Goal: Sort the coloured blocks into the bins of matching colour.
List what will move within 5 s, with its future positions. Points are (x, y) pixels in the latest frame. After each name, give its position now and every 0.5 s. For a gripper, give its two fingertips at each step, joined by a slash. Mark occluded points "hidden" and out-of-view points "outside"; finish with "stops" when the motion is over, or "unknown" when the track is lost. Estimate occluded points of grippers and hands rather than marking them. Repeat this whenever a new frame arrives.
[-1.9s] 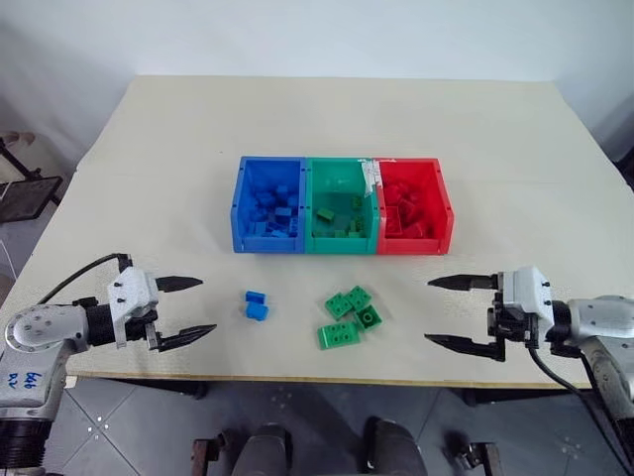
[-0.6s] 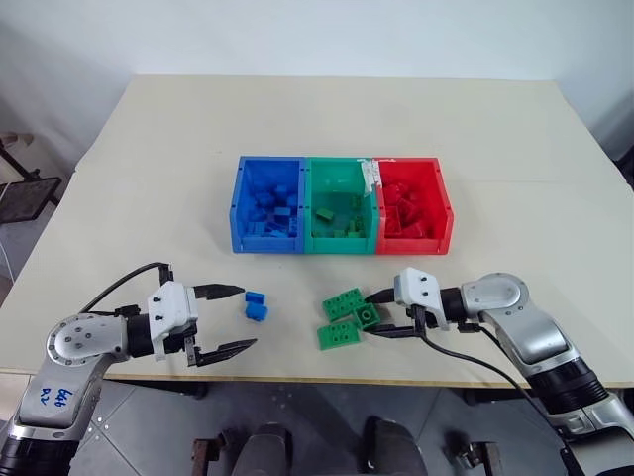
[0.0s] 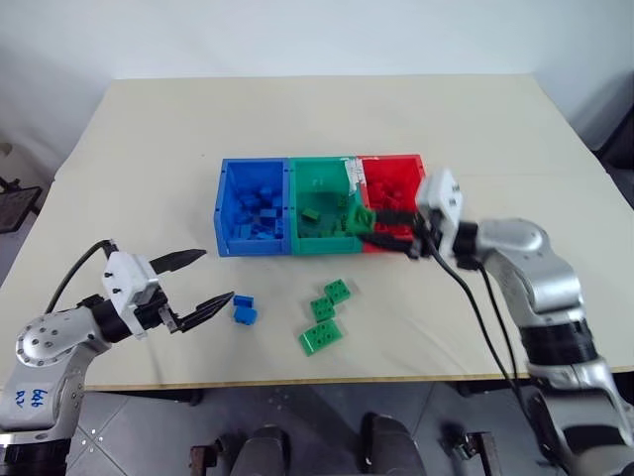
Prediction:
green square brick: (362, 220) (340, 206) (334, 202) (334, 202) (330, 202) stops
green square brick: (337, 292) (340, 292) (340, 292) (341, 292) (330, 290) (324, 290) (325, 280) (329, 233) (328, 181) (314, 213) (315, 214)
green square brick: (322, 309) (325, 310) (325, 309) (326, 309) (320, 311) (318, 311) (317, 312) (311, 316) stops
left gripper: (207, 251)/(235, 293) (196, 267)/(223, 304) (243, 279)/(256, 325) (244, 285)/(256, 333) (236, 285)/(251, 333) (229, 273)/(248, 318) (231, 275)/(248, 321) (222, 270)/(244, 312) (210, 265)/(237, 304) (215, 271)/(240, 311) (250, 284)/(262, 332)
right gripper: (365, 214)/(356, 235) (356, 186)/(335, 220) (414, 268)/(409, 312) (364, 273)/(363, 316) (343, 280)/(342, 293) (349, 262)/(350, 276) (326, 255)/(328, 292) (329, 214)/(323, 246) (323, 169)/(312, 193) (341, 195)/(328, 239) (406, 293)/(410, 342)

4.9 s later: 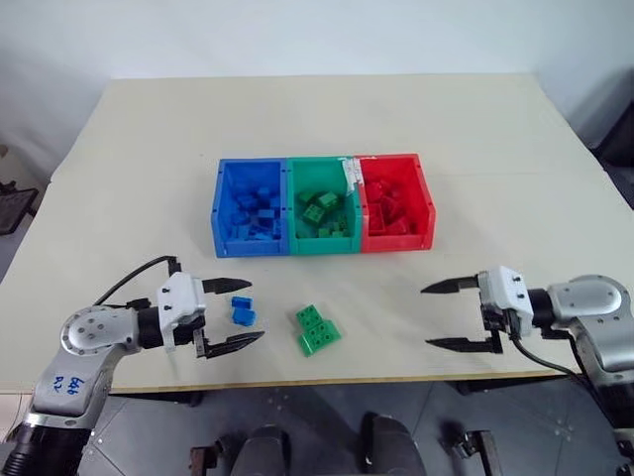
green square brick: (328, 200) (334, 200) (331, 200) (329, 200) (327, 200) (327, 197) (332, 196) (340, 197) (342, 197) (334, 196) (334, 195)
green square brick: (314, 214) (320, 214) (318, 215) (316, 215) (314, 216) (313, 218) (318, 218) (326, 218) (328, 218) (320, 218) (320, 217)
green square brick: (309, 318) (314, 317) (310, 316) (307, 315) (304, 314) (304, 314) (308, 313) (313, 306) (329, 233) (324, 213) (318, 228)
long green brick: (318, 338) (323, 337) (322, 284) (320, 231) (319, 195) (318, 215) (323, 214) (331, 214) (333, 214) (325, 211) (324, 208)
larger blue brick: (243, 316) (248, 315) (246, 316) (244, 317) (243, 317) (242, 317) (247, 315) (253, 312) (254, 311) (248, 314) (248, 314)
small narrow blue brick: (241, 302) (246, 300) (244, 302) (242, 303) (241, 303) (240, 302) (245, 301) (251, 298) (252, 297) (246, 299) (246, 299)
left gripper: (253, 285)/(265, 332) (241, 284)/(252, 333) (227, 277)/(244, 323) (213, 271)/(236, 312) (200, 266)/(228, 303) (190, 271)/(213, 311) (263, 282)/(273, 327) (318, 289)/(320, 322) (326, 226)/(337, 245) (297, 192)/(317, 225) (199, 246)/(219, 287)
right gripper: (420, 292)/(425, 341) (348, 297)/(349, 346) (342, 254)/(337, 294) (336, 211)/(326, 242) (332, 184)/(320, 213) (376, 241)/(372, 288) (401, 272)/(393, 321) (405, 286)/(393, 334) (427, 255)/(399, 294) (431, 231)/(399, 270) (379, 256)/(367, 307)

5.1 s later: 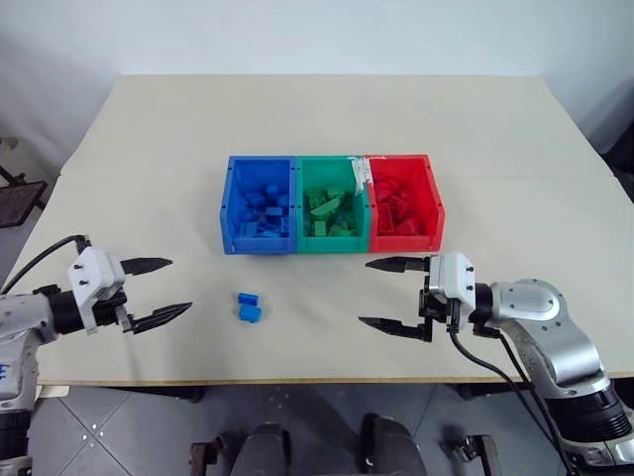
larger blue brick: (250, 313) (252, 312) (252, 312) (256, 276) (266, 184) (268, 198) (272, 209) (273, 209) (276, 210) (273, 210) (271, 209)
small narrow blue brick: (248, 298) (250, 297) (260, 288) (263, 285) (261, 286) (261, 286) (262, 286) (263, 284) (272, 297) (265, 257) (257, 217)
left gripper: (173, 262)/(193, 302) (229, 301)/(236, 348) (251, 300)/(256, 330) (263, 266)/(270, 284) (267, 176)/(283, 187) (203, 224)/(222, 251) (164, 265)/(184, 305) (270, 273)/(279, 316) (278, 292)/(280, 302) (260, 248)/(272, 267) (242, 205)/(264, 231)
right gripper: (365, 265)/(358, 318) (372, 269)/(366, 320) (389, 272)/(379, 323) (404, 263)/(386, 310) (419, 233)/(386, 274) (395, 246)/(374, 292) (374, 258)/(364, 308) (391, 277)/(382, 328) (394, 279)/(380, 327) (403, 264)/(382, 310) (412, 250)/(384, 293)

